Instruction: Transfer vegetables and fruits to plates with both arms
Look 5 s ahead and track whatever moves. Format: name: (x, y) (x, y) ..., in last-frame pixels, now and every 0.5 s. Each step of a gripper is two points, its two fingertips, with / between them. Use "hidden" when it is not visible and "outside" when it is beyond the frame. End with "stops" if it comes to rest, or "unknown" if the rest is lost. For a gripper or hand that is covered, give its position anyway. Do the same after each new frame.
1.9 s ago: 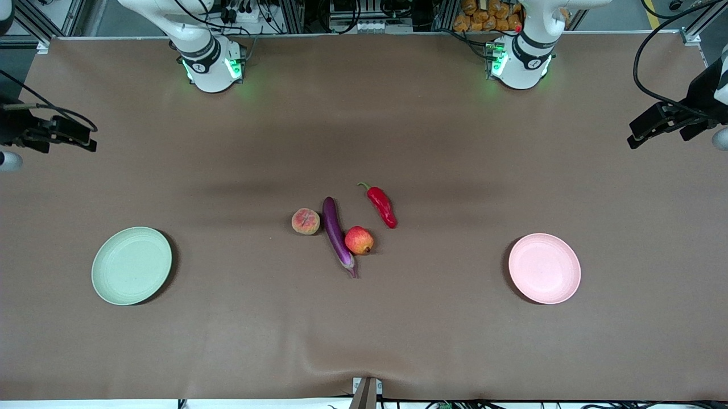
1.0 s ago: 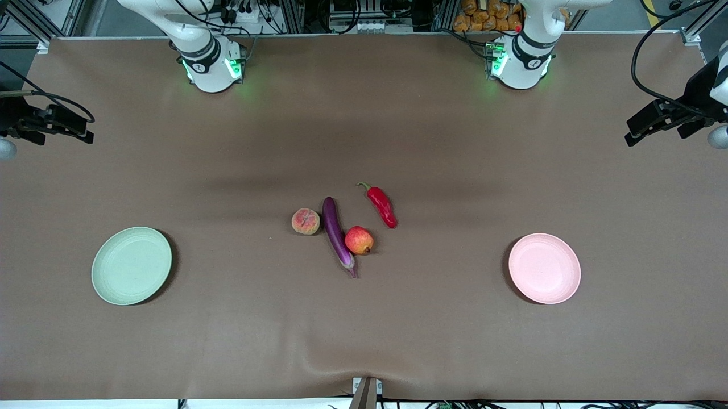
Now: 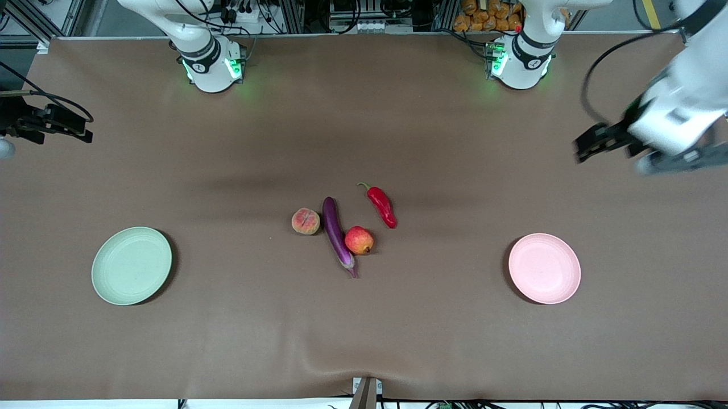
red chili pepper: (381, 206) (381, 206) (381, 206) (381, 206) (381, 205) (410, 213) (459, 230) (503, 250) (536, 264) (541, 264) (544, 267)
robot's left gripper: (578, 161)/(624, 155) (462, 202)/(501, 200) (399, 199)/(430, 189) (383, 205)/(408, 191) (380, 212)/(399, 199) (393, 216)/(400, 211) (490, 243)/(499, 239) (539, 262)/(548, 259) (539, 282)/(549, 277) (533, 293)/(559, 279) (489, 291)/(514, 272)
robot's right gripper: (46, 140)/(90, 139) (48, 141)/(93, 139) (84, 174)/(124, 171) (132, 206)/(164, 204) (176, 220)/(207, 221) (248, 225)/(277, 236) (302, 222)/(327, 240) (340, 225)/(361, 245) (349, 228)/(369, 247) stops

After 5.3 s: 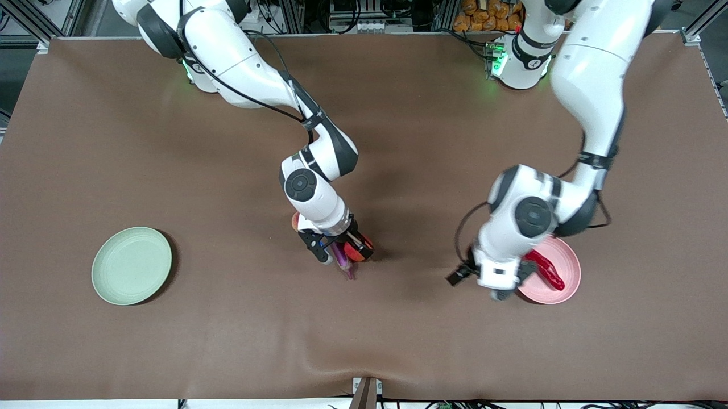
purple eggplant: (336, 236) (337, 237) (338, 237) (336, 237) (336, 237) (336, 239) (369, 245) (513, 256) (571, 254) (565, 251) (558, 250)
red pomegranate: (357, 248) (307, 258) (257, 266) (205, 264) (154, 265) (115, 268) (105, 274) (104, 280) stops
robot's left gripper: (451, 279)/(474, 259) (420, 268)/(444, 248) (378, 248)/(404, 234) (338, 225)/(367, 217) (326, 225)/(353, 224) (324, 225)/(343, 224) (339, 238)/(352, 237) (491, 247)/(504, 241) (561, 245)/(572, 241) (549, 241)/(560, 237) (544, 239)/(556, 235)
robot's right gripper: (352, 238)/(368, 255) (304, 250)/(321, 270) (242, 259)/(264, 273) (176, 260)/(200, 267) (136, 260)/(162, 255) (97, 273)/(123, 256) (120, 265)/(148, 249) (173, 248)/(199, 246) (241, 229)/(269, 239) (281, 220)/(308, 234) (291, 217)/(317, 230)

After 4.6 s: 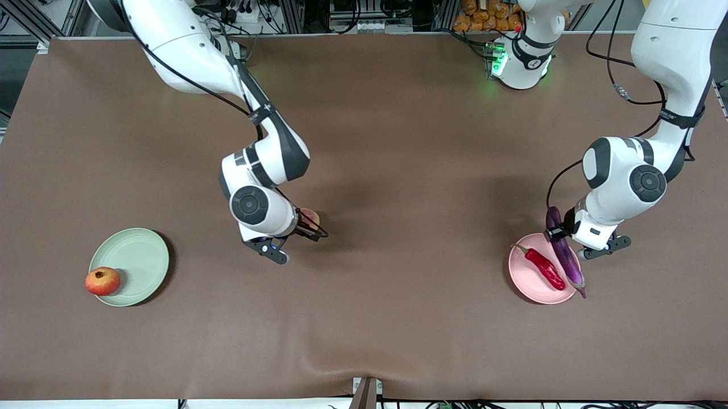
pink and yellow peach: (306, 222) hidden hidden hidden hidden hidden (140, 282) (142, 265) (144, 247) stops
robot's left gripper: (548, 240)/(559, 236) (542, 240)/(559, 234) (555, 254)/(585, 244) (590, 227)/(630, 216) (623, 173)/(672, 164) (641, 152)/(693, 145) (630, 141)/(681, 134) (624, 129)/(673, 122) (613, 126)/(662, 121) stops
robot's right gripper: (285, 219)/(312, 233) (290, 217)/(316, 229) (291, 216)/(315, 226) (261, 228)/(287, 238) (159, 251)/(189, 251) (111, 274)/(140, 263) (108, 286)/(141, 270) (99, 259)/(133, 248) (75, 194)/(113, 189) (70, 146)/(110, 146) (58, 127)/(101, 126)

